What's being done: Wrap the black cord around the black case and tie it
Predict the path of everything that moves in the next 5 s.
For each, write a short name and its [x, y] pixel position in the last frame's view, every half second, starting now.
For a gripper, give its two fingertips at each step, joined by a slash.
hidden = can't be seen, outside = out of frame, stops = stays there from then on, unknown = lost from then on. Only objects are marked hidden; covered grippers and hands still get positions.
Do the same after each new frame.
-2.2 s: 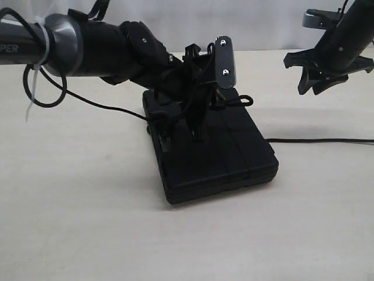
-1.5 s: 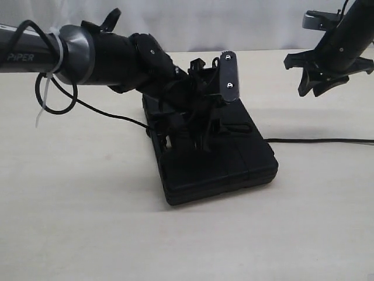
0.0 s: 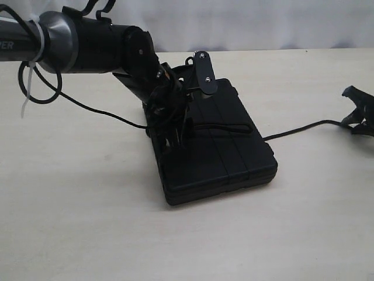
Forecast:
black cord: [256, 130] [248, 129] [241, 129] [238, 127] [237, 127] [237, 128] [237, 128] [238, 123] [237, 117] [233, 115] [233, 114]
robot's left gripper: [188, 112]/[193, 137] [188, 112]/[193, 137] [188, 112]/[193, 137] [188, 112]/[194, 137] [191, 108]/[197, 133] [190, 113]/[197, 137] [190, 112]/[197, 137] [193, 104]/[199, 129] [199, 108]/[201, 111] [201, 96]/[202, 98] [207, 98]/[208, 100]
robot's right gripper: [339, 126]/[350, 136] [291, 114]/[302, 122] [285, 122]/[295, 127] [288, 125]/[289, 124] [287, 117]/[288, 116] [294, 110]/[314, 115] [288, 114]/[290, 114] [279, 122]/[281, 121] [269, 118]/[271, 117] [270, 136]/[271, 134] [268, 133]/[269, 132]

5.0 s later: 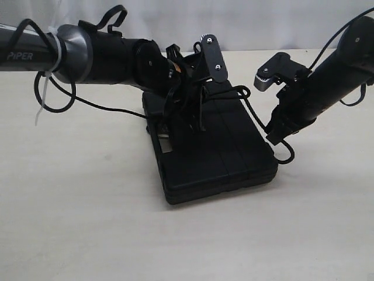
black plastic case: [207, 142] [207, 142] [207, 142] [207, 142] [207, 142] [207, 142] [207, 142] [207, 142] [204, 140] [199, 139] [195, 138]
black cord: [233, 114] [232, 120] [231, 125] [230, 128] [230, 128] [230, 128] [234, 117] [240, 104] [243, 102] [245, 103] [247, 103]
robot's left gripper: [207, 98]/[208, 100] [219, 105]/[220, 108] [220, 120]/[219, 123] [220, 121]/[220, 123] [220, 121]/[220, 123] [219, 122]/[219, 124] [219, 122]/[219, 124] [216, 128]/[216, 130] [215, 126]/[214, 128] [197, 116]/[197, 119] [194, 108]/[193, 128]
robot's right gripper: [268, 133]/[269, 132] [268, 132]/[269, 130] [264, 122]/[265, 121] [257, 127]/[259, 126] [256, 117]/[267, 108] [244, 101]/[257, 96] [236, 109]/[247, 105] [260, 51]/[262, 50] [280, 27]/[282, 26] [306, 16]/[309, 15] [334, 21]/[337, 20]

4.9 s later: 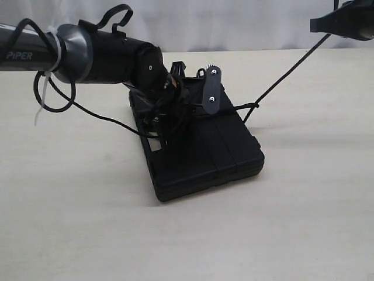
black cord: [247, 103] [247, 103] [246, 104] [244, 108] [246, 111] [246, 116] [243, 117] stops
robot's left gripper: [194, 112]/[192, 132] [203, 103]/[206, 122] [185, 117]/[185, 119] [175, 123]/[175, 124] [175, 123]/[175, 124] [174, 121]/[174, 123] [174, 120]/[174, 122] [173, 120]/[173, 121] [175, 119]/[175, 120] [174, 121]/[174, 122] [171, 123]/[171, 124]
robot's right gripper: [333, 19]/[336, 19] [334, 21]/[337, 21] [334, 23]/[337, 22] [354, 56]/[356, 56] [355, 70]/[358, 70] [356, 115]/[371, 117] [291, 91]/[307, 84] [270, 117]/[275, 108] [283, 128]/[284, 126] [286, 125]/[287, 123] [331, 143]/[338, 132]

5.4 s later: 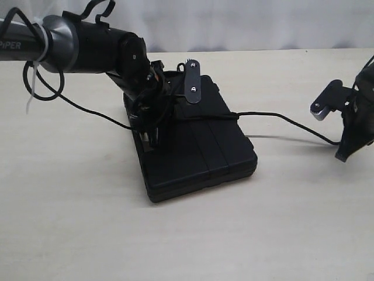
robot's left gripper: [171, 122]/[171, 123] [161, 100]/[163, 123] [165, 76]/[165, 76] [145, 17]/[145, 17] outside outside outside outside outside outside outside
robot's right gripper: [357, 143]/[358, 142] [354, 122]/[355, 120] [354, 51]/[356, 50] outside outside outside outside outside stops

